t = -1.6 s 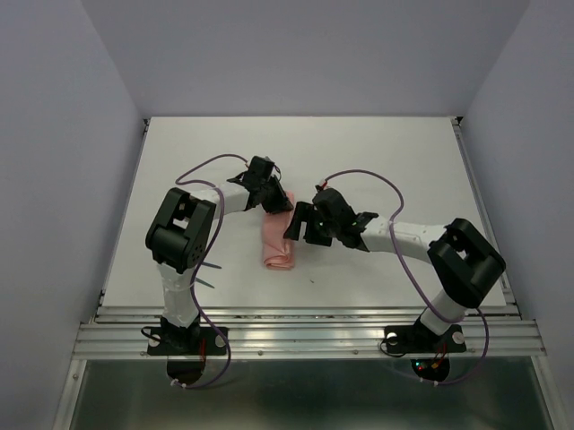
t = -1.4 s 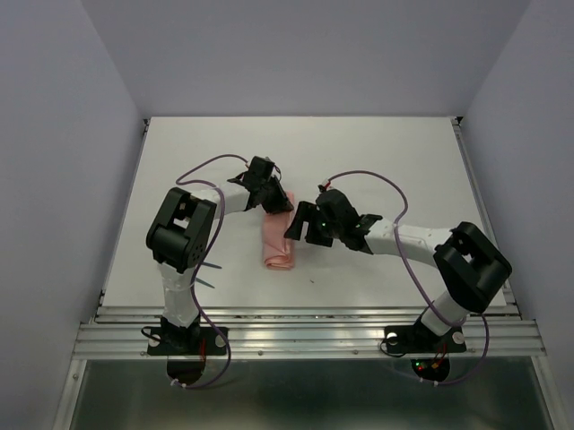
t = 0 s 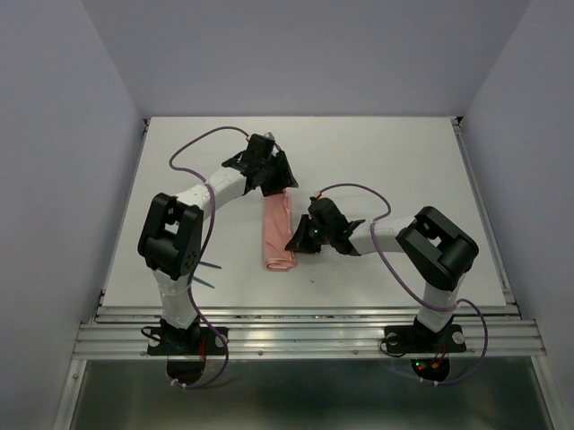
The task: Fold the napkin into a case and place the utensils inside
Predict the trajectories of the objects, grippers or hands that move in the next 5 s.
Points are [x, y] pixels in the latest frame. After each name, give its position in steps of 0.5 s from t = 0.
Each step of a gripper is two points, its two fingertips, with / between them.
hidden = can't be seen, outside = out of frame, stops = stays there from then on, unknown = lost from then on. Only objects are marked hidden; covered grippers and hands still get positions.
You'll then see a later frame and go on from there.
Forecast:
robot's left gripper: [283, 191]/[297, 186] [279, 192]/[279, 192] [278, 205]/[278, 205] [281, 204]/[281, 204] [293, 198]/[293, 198] [296, 183]/[296, 183] [269, 207]/[269, 207] [269, 255]/[269, 255] [266, 252]/[266, 252] [281, 192]/[285, 192] [309, 203]/[323, 206]
robot's right gripper: [286, 249]/[286, 249] [283, 246]/[288, 248] [290, 249]/[290, 249] [288, 252]/[288, 252] [284, 249]/[289, 250] [303, 208]/[303, 208] [286, 202]/[286, 202] [292, 205]/[292, 205] [307, 214]/[307, 214] [322, 183]/[329, 186] [360, 207]/[371, 214]

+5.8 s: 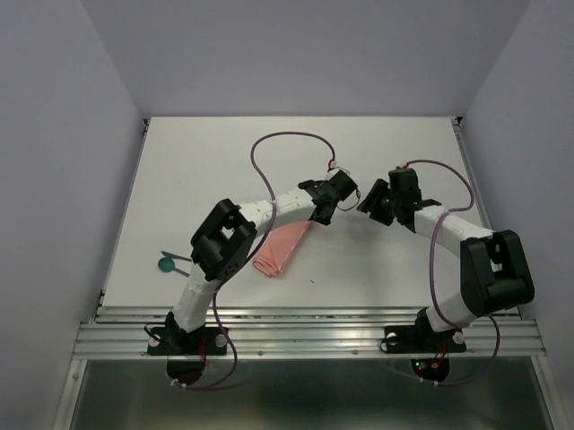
pink folded napkin: [285, 237] [285, 237] [285, 238] [282, 240] [281, 242] [280, 242] [281, 241] [280, 243] [281, 245] stops
robot's left gripper: [311, 214]/[319, 217] [312, 217]/[317, 220] [314, 216]/[314, 216] [305, 210]/[305, 210] [306, 214]/[306, 214] [302, 208]/[302, 208] [300, 210]/[300, 210] [299, 215]/[299, 215] [297, 222]/[297, 222] [294, 226]/[294, 226] [291, 229]/[291, 229]
robot's right gripper: [358, 208]/[369, 214] [357, 208]/[367, 215] [355, 209]/[366, 216] [340, 215]/[353, 220] [312, 221]/[320, 221] [300, 222]/[306, 221] stops

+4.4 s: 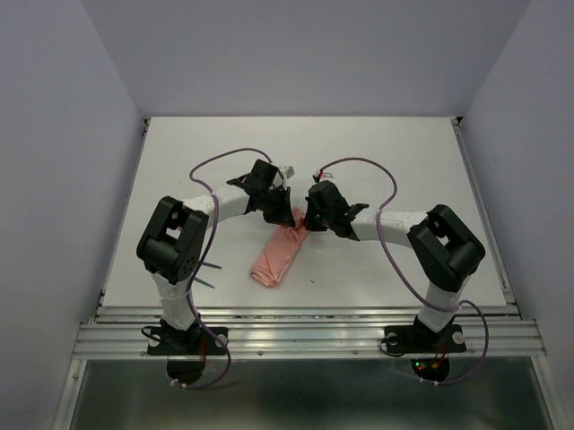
robot's left gripper: [295, 225]/[295, 225] [291, 229]/[291, 229] [288, 227]/[288, 227] [289, 226]/[289, 226] [292, 226]/[292, 226] [286, 223]/[293, 223] [279, 218]/[291, 220] [287, 203]/[287, 203] [288, 215]/[288, 215] [293, 221]/[293, 221] [294, 228]/[294, 228]

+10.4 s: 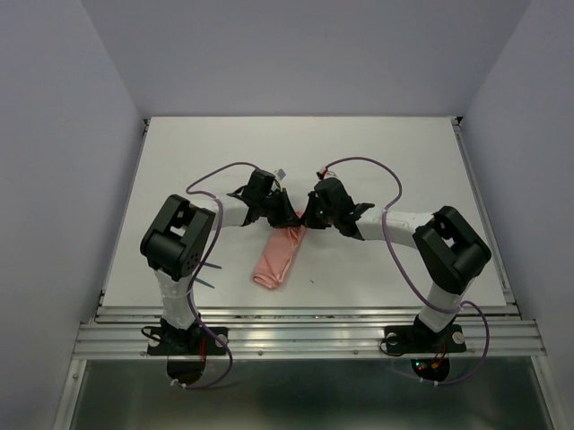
pink folded napkin: [280, 250] [279, 250] [278, 251] [278, 251] [280, 251] [284, 252] [293, 251] [292, 251] stops
robot's left gripper: [302, 223]/[302, 223] [300, 222]/[300, 222] [295, 224]/[295, 224] [287, 221]/[287, 221] [288, 225]/[288, 225] [293, 231]/[293, 231] [301, 226]/[301, 226] [298, 222]/[298, 222] [286, 215]/[286, 215] [286, 213]/[286, 213] [291, 214]/[291, 214]

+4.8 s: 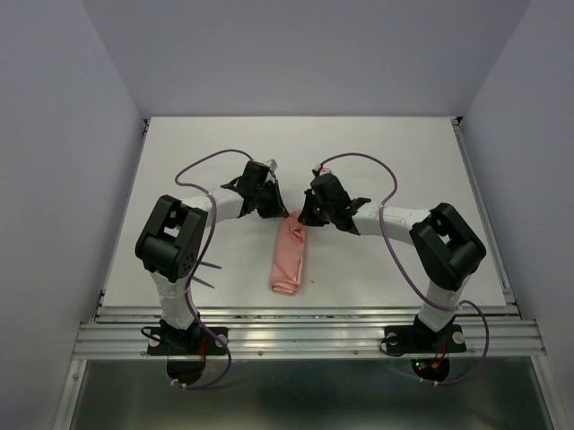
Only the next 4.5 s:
robot's left gripper: [288, 214]/[288, 214] [294, 217]/[294, 217] [288, 219]/[288, 219] [288, 228]/[288, 228] [295, 224]/[295, 224] [297, 223]/[297, 223] [300, 219]/[300, 219] [300, 219]/[300, 219] [297, 220]/[297, 220] [288, 216]/[288, 216]
robot's right gripper: [299, 218]/[299, 218] [298, 217]/[298, 217] [298, 217]/[298, 217] [298, 217]/[298, 217] [298, 217]/[298, 217] [297, 218]/[297, 218] [296, 217]/[297, 218] [301, 214]/[309, 215] [306, 232]/[318, 234] [297, 255]/[309, 258]

